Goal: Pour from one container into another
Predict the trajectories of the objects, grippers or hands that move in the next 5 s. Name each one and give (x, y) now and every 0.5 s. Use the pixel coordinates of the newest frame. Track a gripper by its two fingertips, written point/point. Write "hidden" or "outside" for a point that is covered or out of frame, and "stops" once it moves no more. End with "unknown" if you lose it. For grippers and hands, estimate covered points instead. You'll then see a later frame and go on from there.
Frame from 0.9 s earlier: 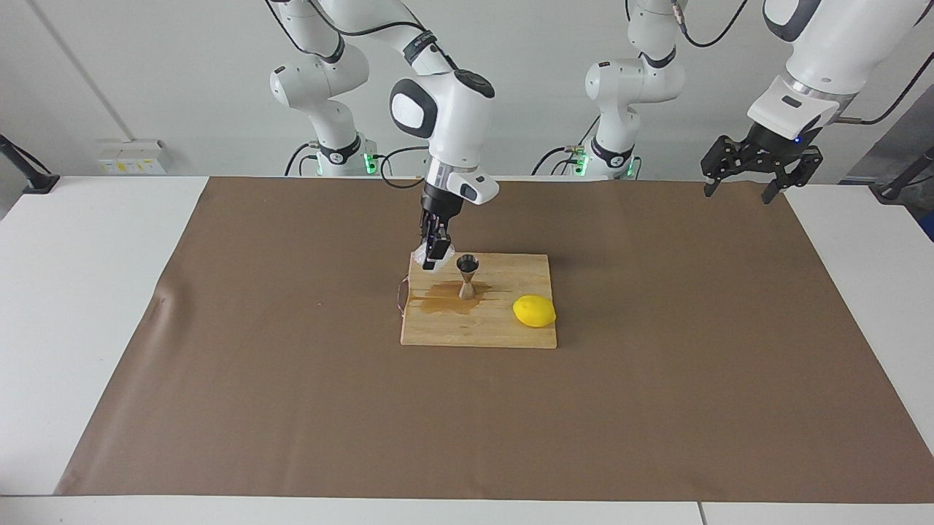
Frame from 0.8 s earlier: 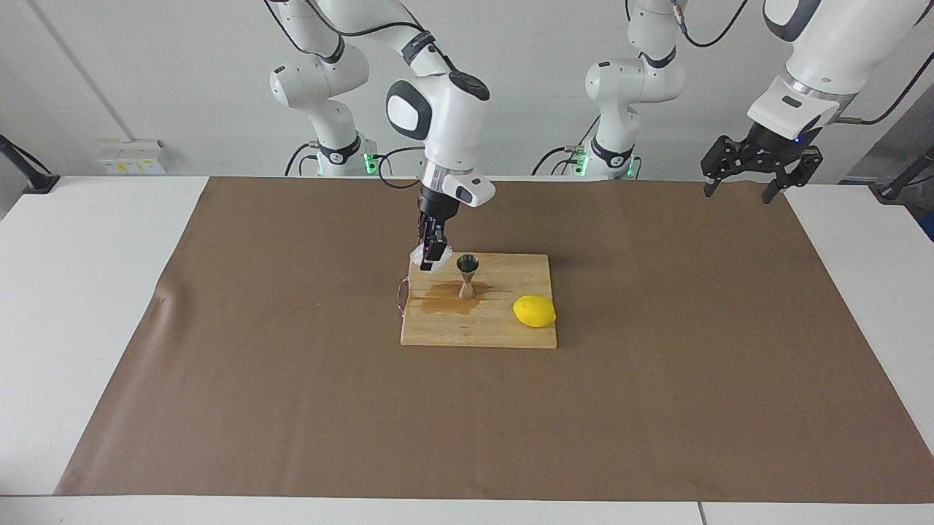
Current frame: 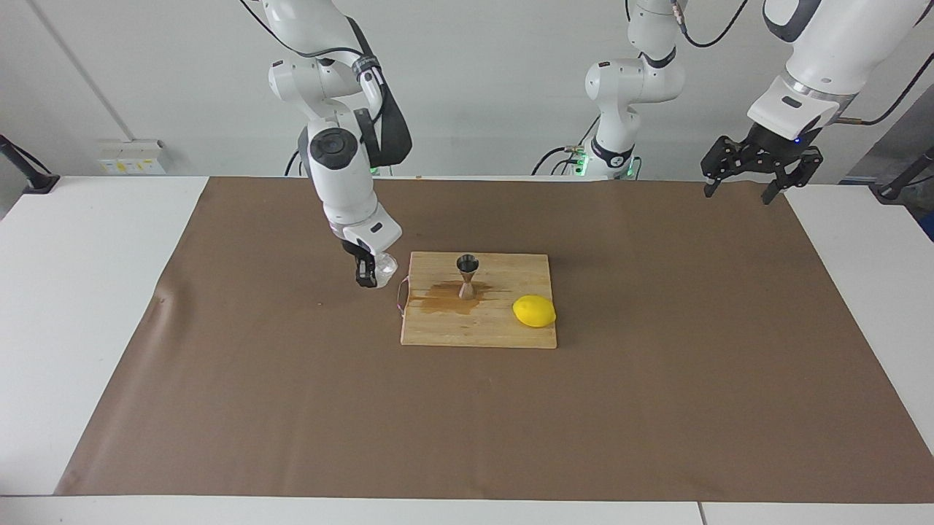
small white translucent cup: (381, 270) (350, 276) (322, 281) (306, 282) stops
robot's right gripper: (371, 286)/(372, 268) (335, 296)/(337, 278) (313, 297)/(315, 280) (304, 298)/(306, 281) (301, 299)/(304, 282) (301, 301)/(303, 280) (292, 303)/(294, 272) (252, 299)/(265, 267) (265, 296)/(288, 263) (280, 284)/(316, 258) (270, 267)/(316, 252)

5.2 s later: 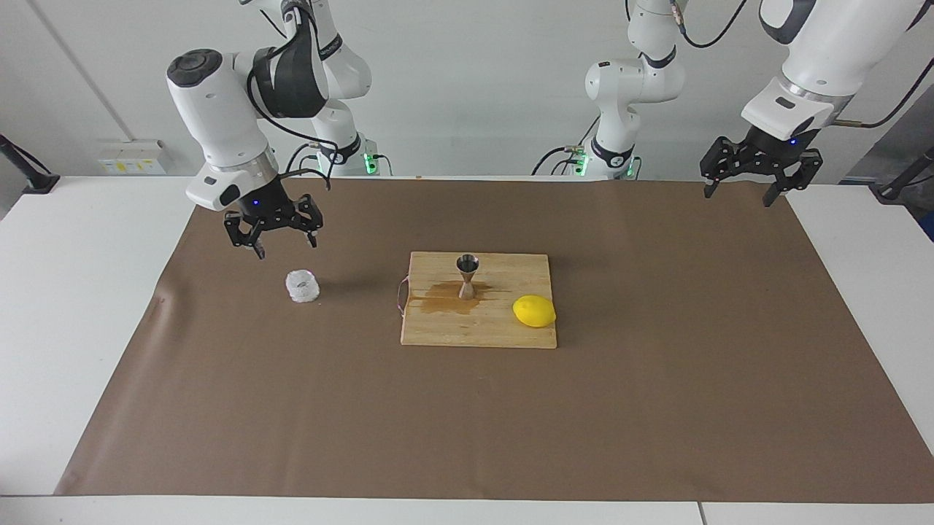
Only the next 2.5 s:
robot's right gripper: (266, 257)/(313, 245) (246, 213)/(297, 214) (247, 197)/(298, 202) (249, 195)/(299, 200) (244, 195)/(294, 201) (233, 192)/(282, 199)

